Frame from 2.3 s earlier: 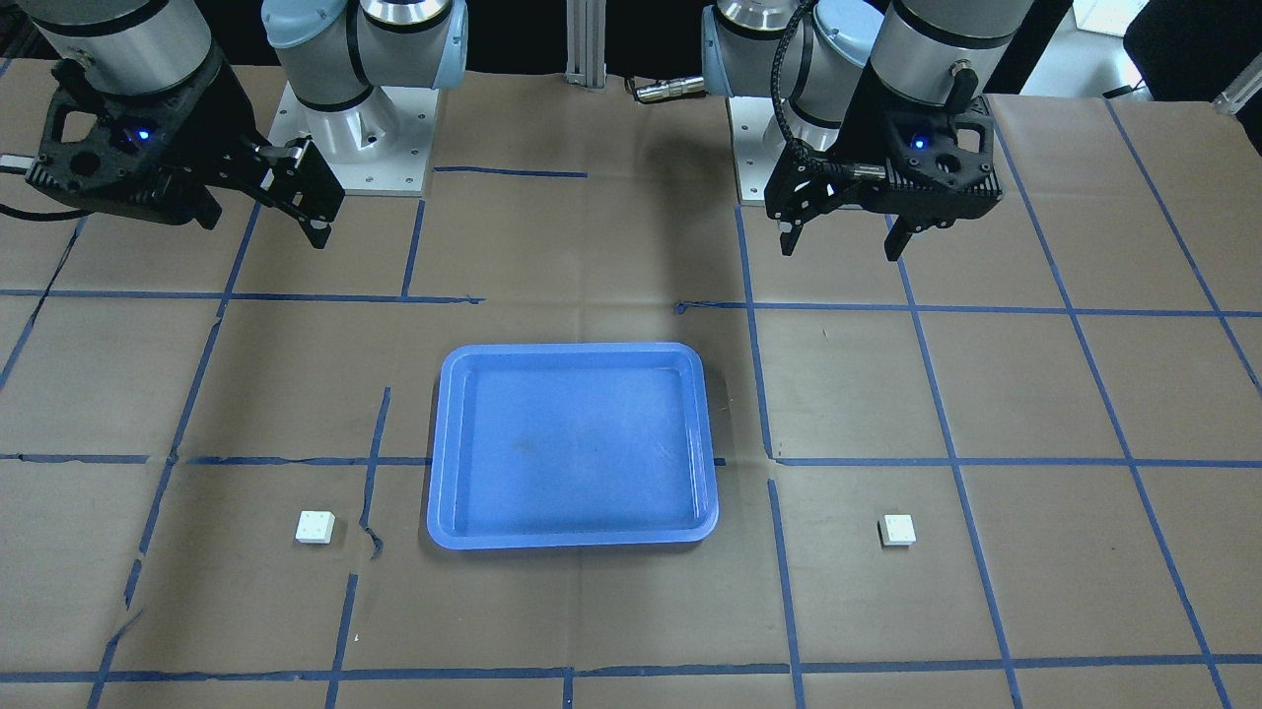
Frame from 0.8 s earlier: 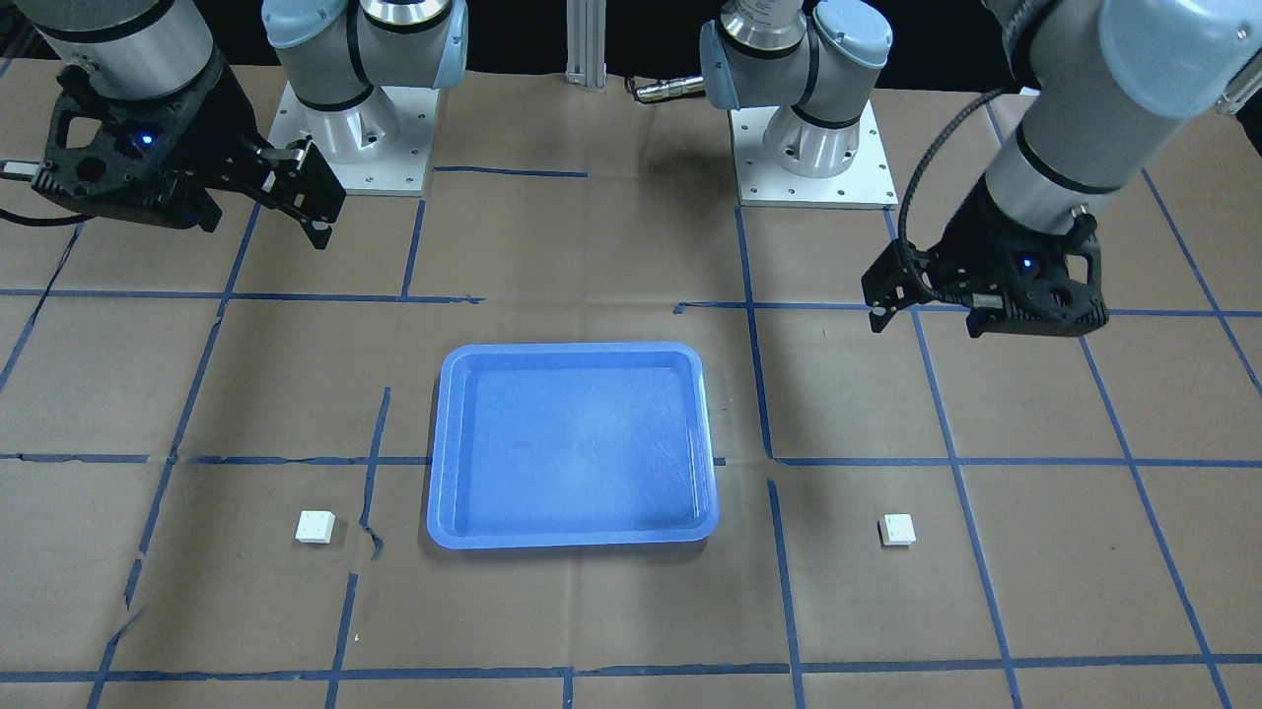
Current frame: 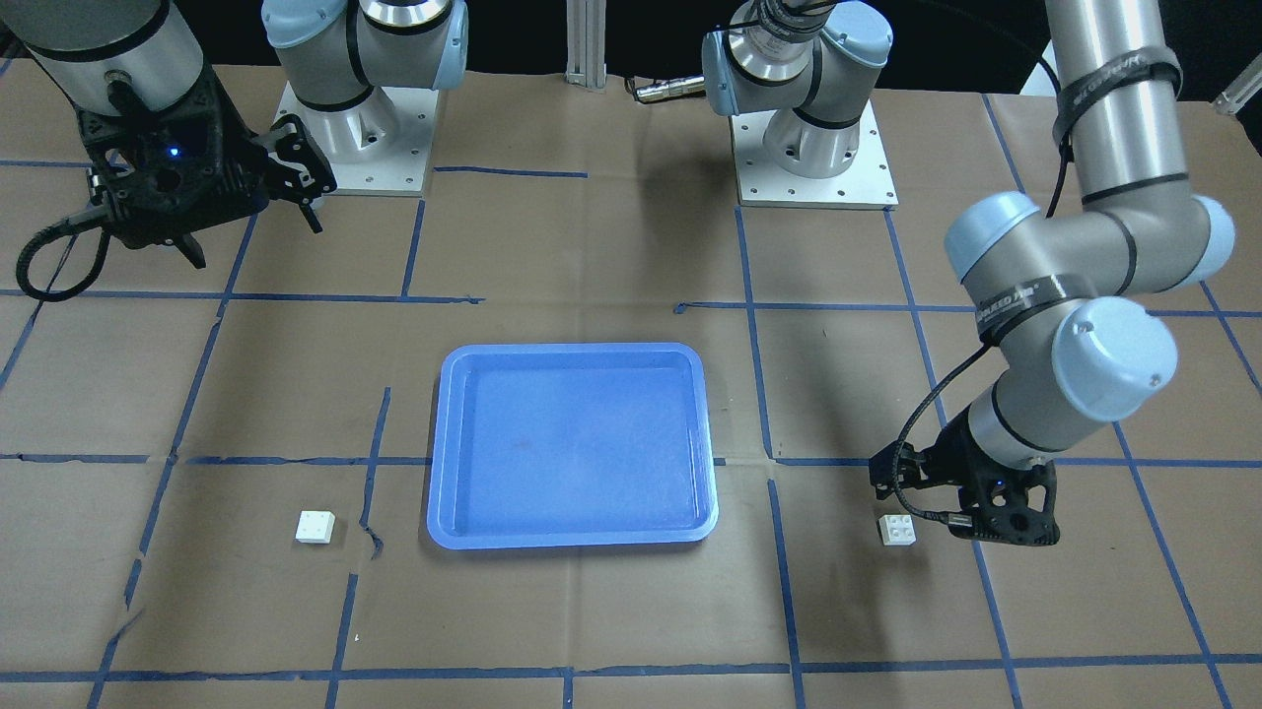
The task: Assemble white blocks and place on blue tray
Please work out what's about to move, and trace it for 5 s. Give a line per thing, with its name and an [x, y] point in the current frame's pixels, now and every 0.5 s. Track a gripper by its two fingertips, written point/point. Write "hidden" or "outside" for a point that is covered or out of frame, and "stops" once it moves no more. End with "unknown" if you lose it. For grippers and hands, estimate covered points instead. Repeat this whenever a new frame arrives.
white block: [897, 530] [897, 530] [881, 528] [865, 525] [854, 524] hidden hidden [582, 423] stops
robot's left gripper: [951, 516]/[878, 507] [936, 523]/[871, 516] [928, 528]/[878, 523] [919, 530]/[892, 527] [830, 512]/[802, 502] [659, 454]/[640, 433] [602, 436]/[595, 411] [588, 435]/[587, 410] [587, 435]/[585, 408] [588, 447]/[583, 392] [604, 406]/[593, 344]
robot's right gripper: [307, 240]/[211, 292] [247, 294]/[194, 380] [216, 343]/[194, 436] [234, 409]/[211, 500] [283, 449]/[257, 527] [309, 467]/[284, 538] [310, 481]/[286, 551] [312, 484]/[291, 553] [317, 496]/[301, 546] [320, 504]/[308, 544] [317, 514]/[308, 541]

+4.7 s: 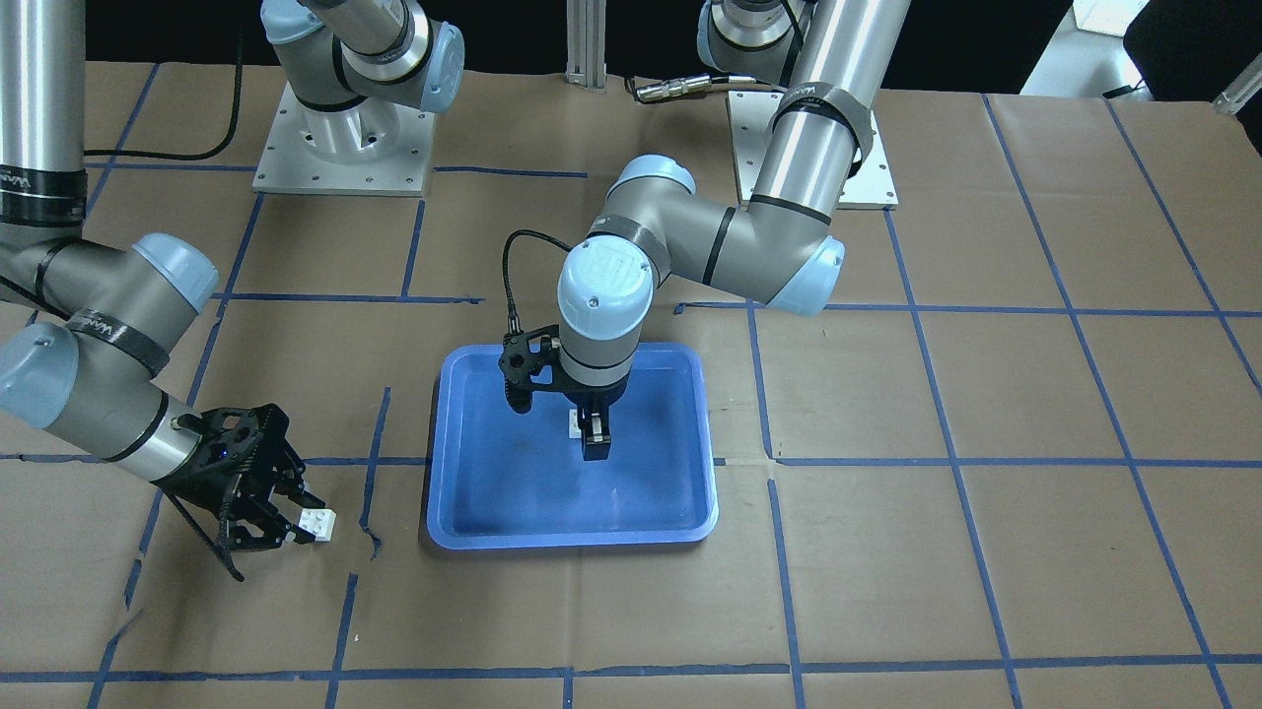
white block: [315, 526] [305, 534] [324, 529] [401, 495] [479, 462] [524, 439] [539, 431] [547, 428] stops
robot's left gripper: [587, 445]/[581, 388] [646, 369]/[622, 299] [773, 275]/[707, 216] [849, 257]/[752, 235] [860, 248]/[762, 238] stops
robot's right gripper: [320, 506]/[309, 542] [310, 519]/[302, 547] [308, 523]/[297, 552] [397, 485]/[389, 514] [510, 437]/[505, 463] [536, 421]/[533, 445] [548, 417]/[545, 440] [552, 414]/[550, 437] stops

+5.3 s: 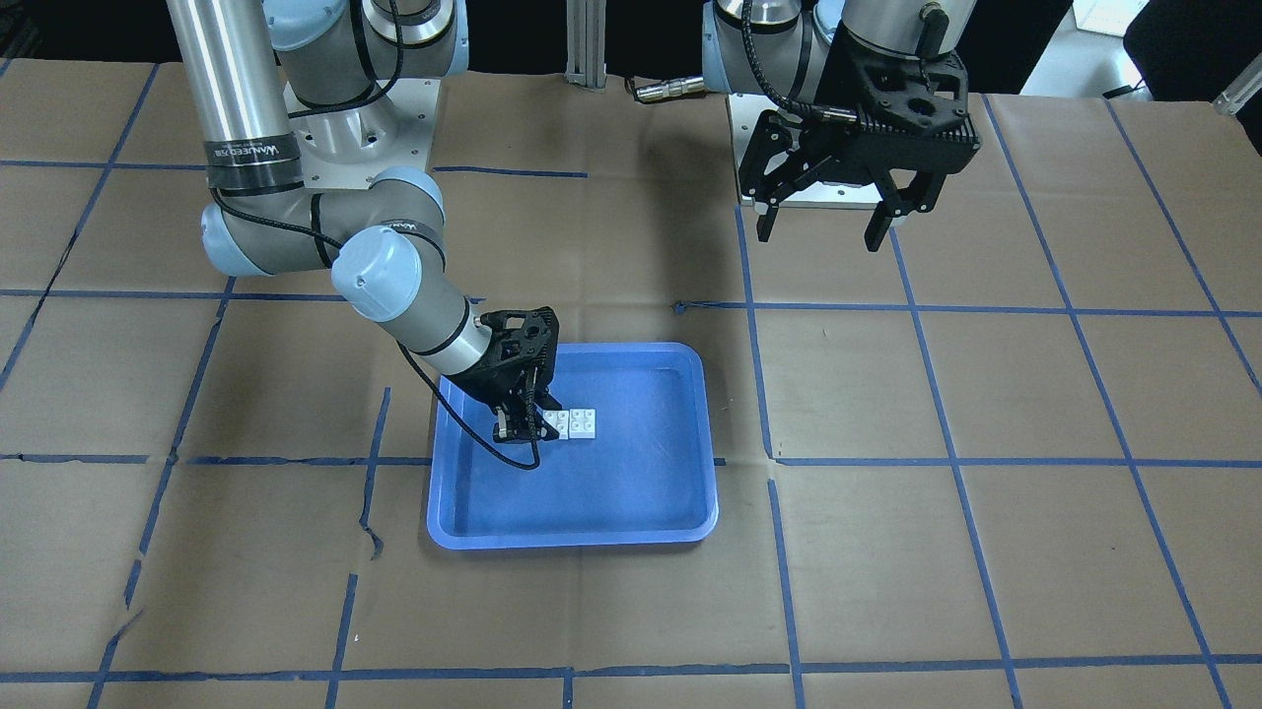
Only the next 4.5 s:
robot's right gripper: [557, 412]/[554, 436] [557, 412]/[555, 436] [557, 412]/[555, 436] [557, 409]/[554, 440] [553, 402]/[546, 453] [533, 383]/[516, 453] [481, 371]/[436, 443] [382, 313]/[293, 361] [336, 229]/[227, 234] [338, 221]/[236, 208]

